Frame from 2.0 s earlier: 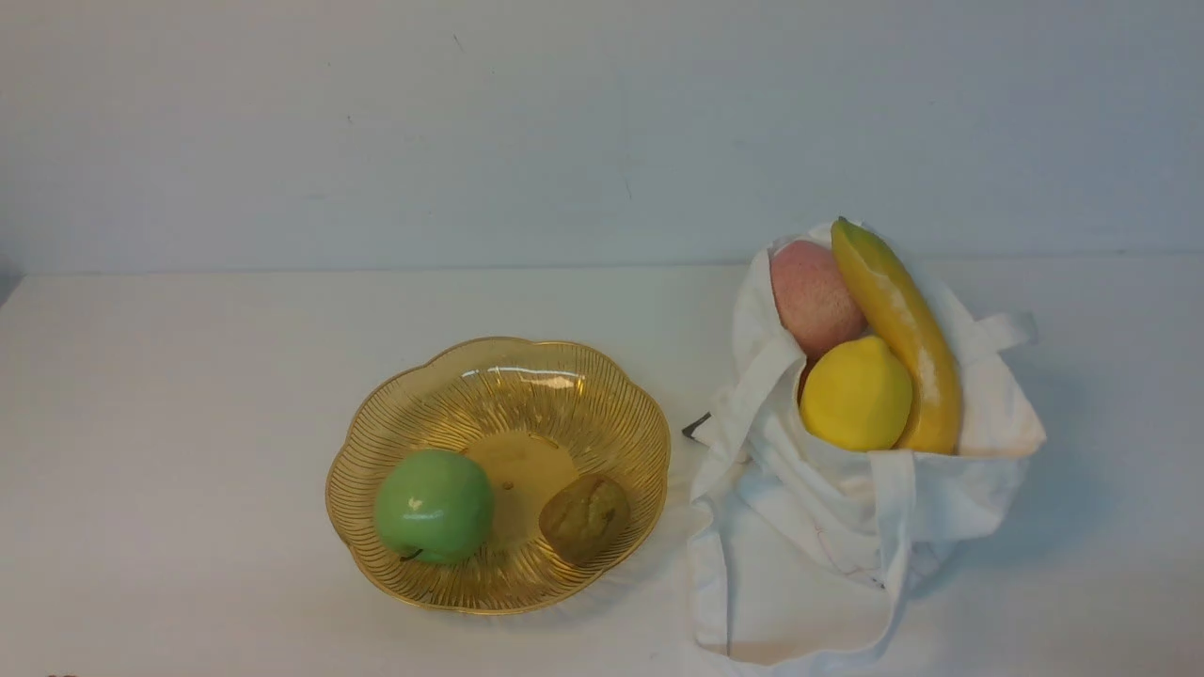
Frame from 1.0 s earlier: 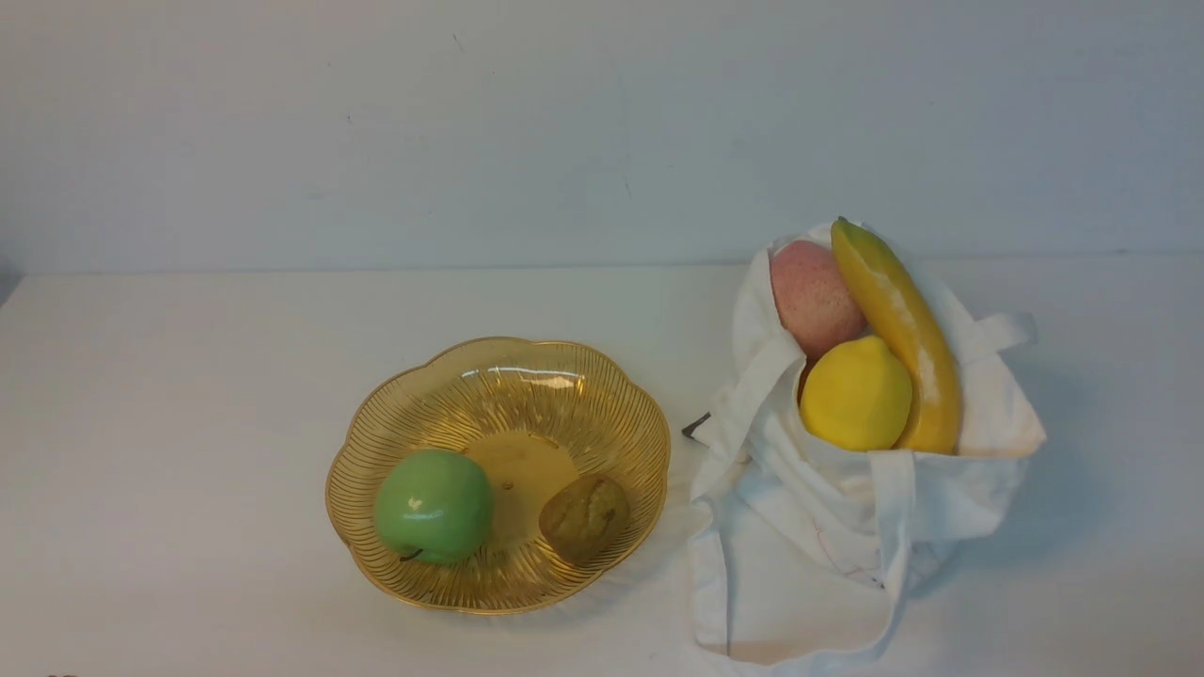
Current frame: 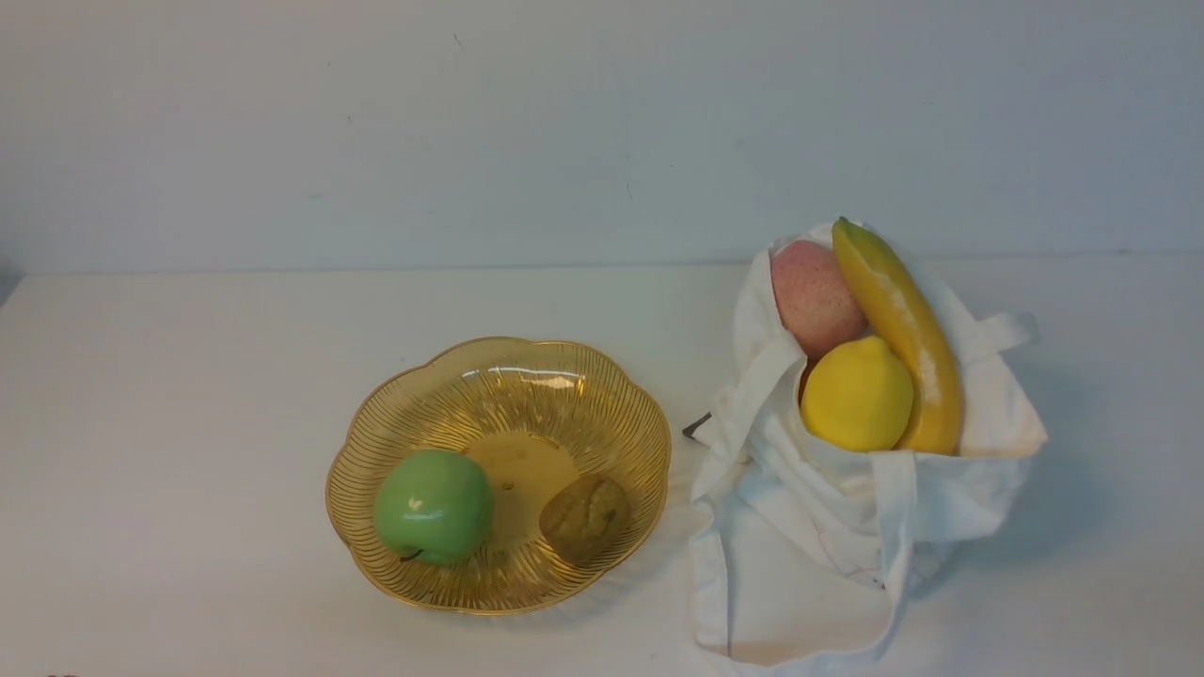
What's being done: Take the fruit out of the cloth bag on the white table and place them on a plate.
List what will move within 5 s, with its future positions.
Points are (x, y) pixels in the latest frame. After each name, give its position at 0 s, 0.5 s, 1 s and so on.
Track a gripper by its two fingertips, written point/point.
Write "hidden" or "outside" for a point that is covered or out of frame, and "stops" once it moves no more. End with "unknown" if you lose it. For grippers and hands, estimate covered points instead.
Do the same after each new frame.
yellow banana: (912, 335) (912, 335) (912, 335) (912, 335) (914, 336) (931, 328) (961, 267) (958, 216) (858, 147) (636, 278) (552, 387)
robot's right gripper: outside outside (1119, 334)/(1119, 334) (903, 286)/(919, 277) (834, 300)/(904, 258) (860, 283)/(897, 260) (898, 187)/(941, 163) (891, 120)/(934, 87) (813, 22)/outside (577, 210)/(617, 193) (516, 308)/(550, 293)

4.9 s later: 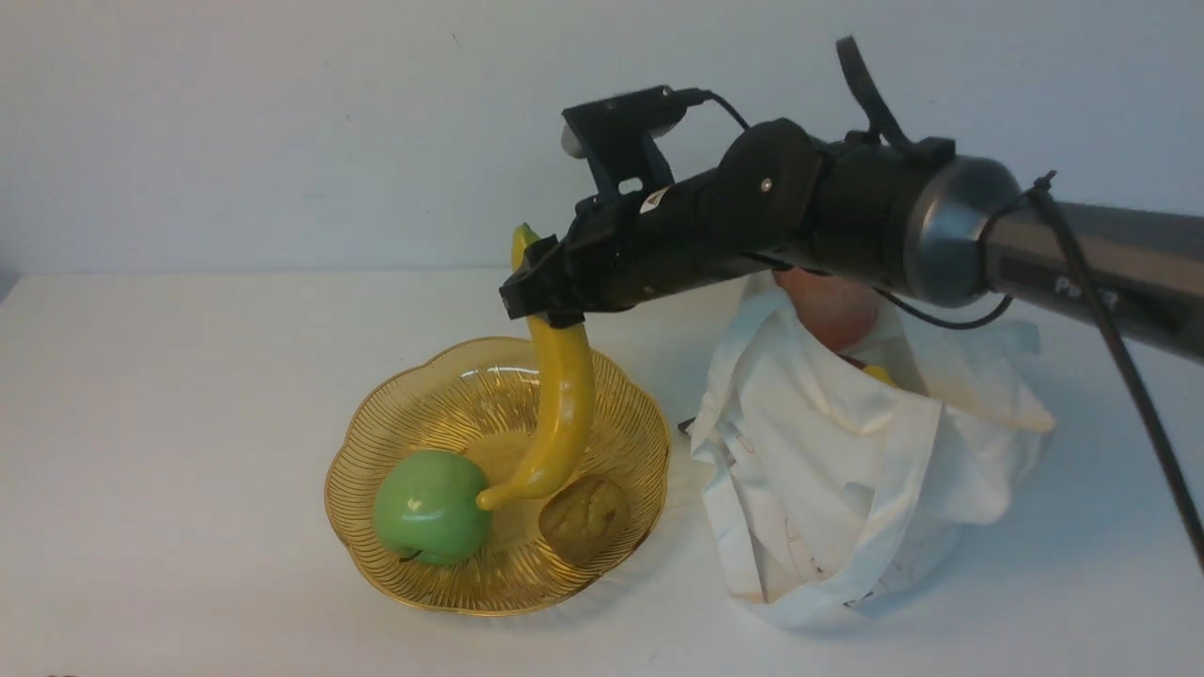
yellow banana: (561, 376) (515, 429) (497, 485) stops
green apple: (433, 506) (433, 506) (410, 506) (417, 515) (424, 523) (431, 532) stops
robot's right gripper: (517, 296)/(552, 281) (502, 335)/(558, 309) (549, 198)/(604, 164) outside outside outside outside outside outside stops

